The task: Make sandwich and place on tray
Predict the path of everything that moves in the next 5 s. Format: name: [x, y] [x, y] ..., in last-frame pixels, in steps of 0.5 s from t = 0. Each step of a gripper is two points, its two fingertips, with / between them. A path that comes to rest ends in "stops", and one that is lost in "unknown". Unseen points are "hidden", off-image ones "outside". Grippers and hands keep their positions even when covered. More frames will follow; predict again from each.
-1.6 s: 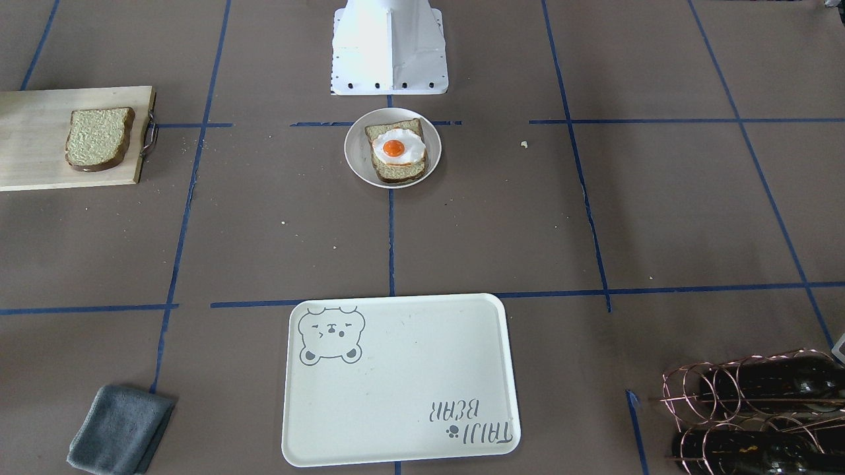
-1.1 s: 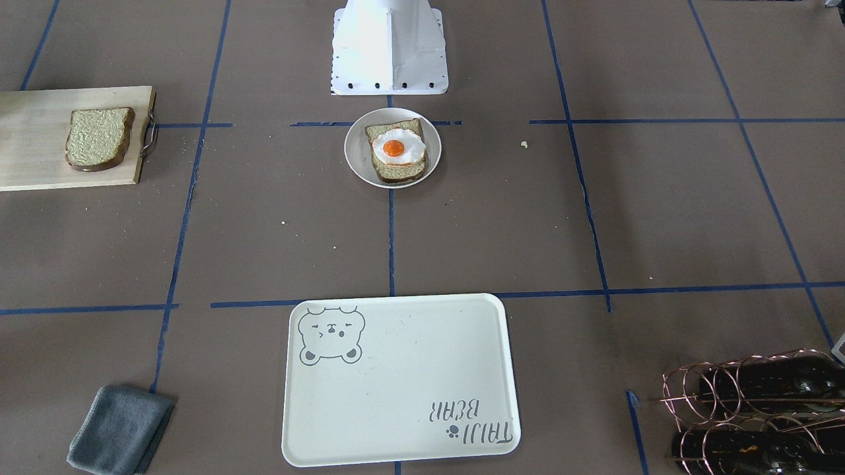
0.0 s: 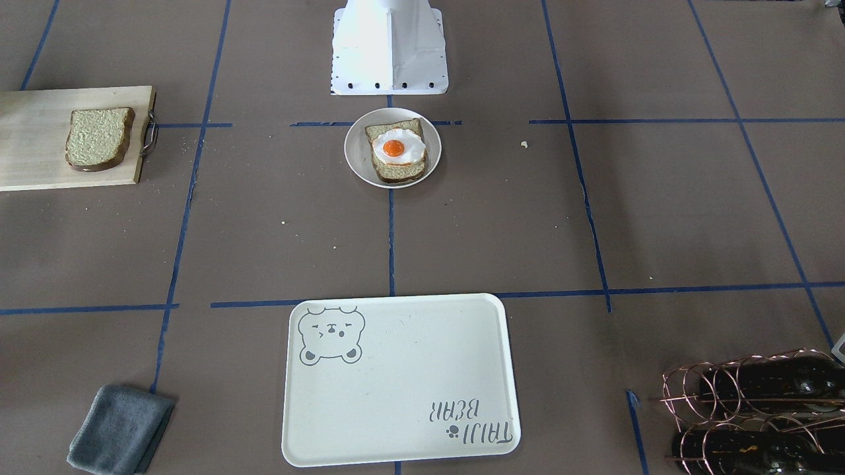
robot's right gripper: outside outside [45, 152]/[2, 163] [82, 159]/[49, 168] [88, 158]/[61, 166] [81, 151]/[56, 159] [84, 150]/[60, 158] [81, 152]/[65, 157] [74, 155]/[71, 156] [78, 153]/[75, 154] [84, 139]/[82, 140]

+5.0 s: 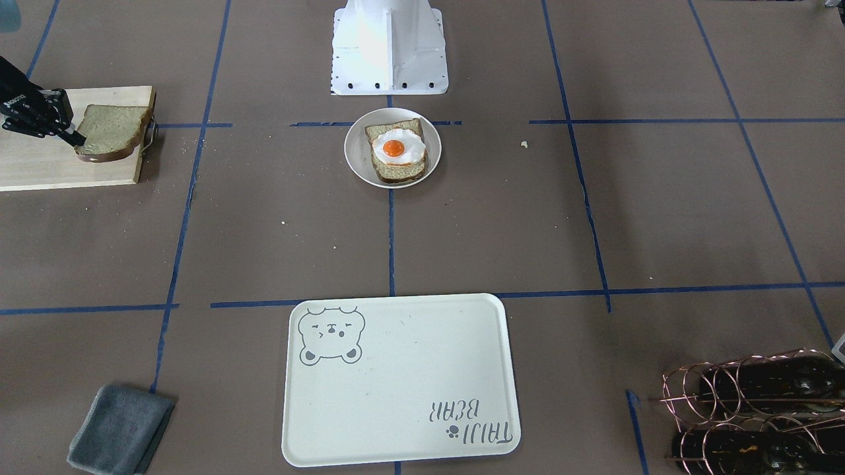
plain bread slice: [112, 132] [221, 134] [329, 137] [362, 138] [378, 140] [394, 141] stops
robot's left gripper: outside outside outside outside outside outside outside outside outside outside [838, 187]/[778, 153]
robot's right gripper: [86, 139]/[84, 140] [175, 154]/[173, 155] [319, 155]/[317, 156] [368, 146]/[366, 148] [371, 152]/[369, 153] [376, 158]/[373, 159] [375, 165]/[347, 178] [324, 189]/[279, 203] [197, 218]/[145, 236] [19, 201]/outside outside

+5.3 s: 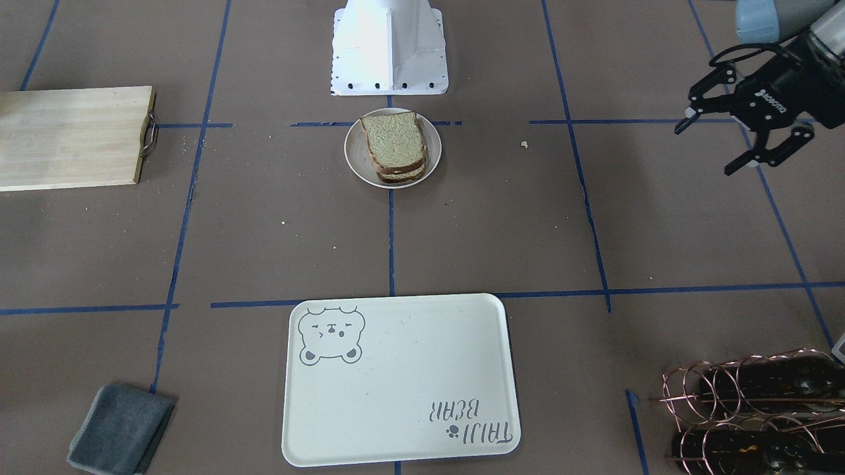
plain bread slice: [393, 141] [393, 141] [393, 141] [393, 141] [393, 141] [393, 141] [392, 138] [387, 129] [390, 143] [393, 156] [396, 197]
round white plate: [392, 148] [392, 148] [392, 148] [392, 148] [392, 148] [392, 148] [391, 146] [390, 144] [394, 157] [398, 171] [406, 212]
bread slice with egg topping: [397, 150] [397, 150] [397, 150] [397, 150] [397, 150] [397, 150] [396, 148] [393, 145] [397, 159] [400, 173] [408, 213]
robot's left gripper: [727, 173]/[680, 135] [583, 163]/[540, 139] [495, 153]/[455, 140] [468, 164]/[435, 157] [454, 152]/[426, 146] [444, 146]/[427, 143] [440, 145]/[424, 141] [431, 143]/[429, 142] [428, 140]/[427, 140] [441, 161]/[439, 160] [459, 218]/[457, 218]

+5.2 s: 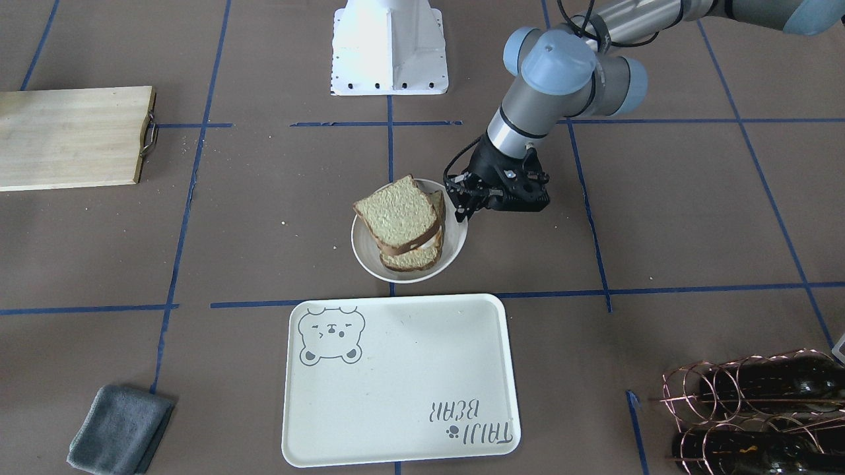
plain bread slice: [397, 215] [387, 312] [383, 355] [383, 368] [383, 381] stops
round white plate: [409, 231] [402, 332] [399, 374] [399, 381] [399, 387] stops
bread slice with egg topping: [411, 231] [404, 331] [401, 371] [401, 379] [400, 386] stops
robot's left gripper: [461, 256]/[458, 256] [457, 343]/[455, 343] [454, 370]/[450, 371] [493, 364]/[445, 367] [565, 302]/[508, 292] [724, 227]/[664, 208] outside/[839, 165] outside outside stops

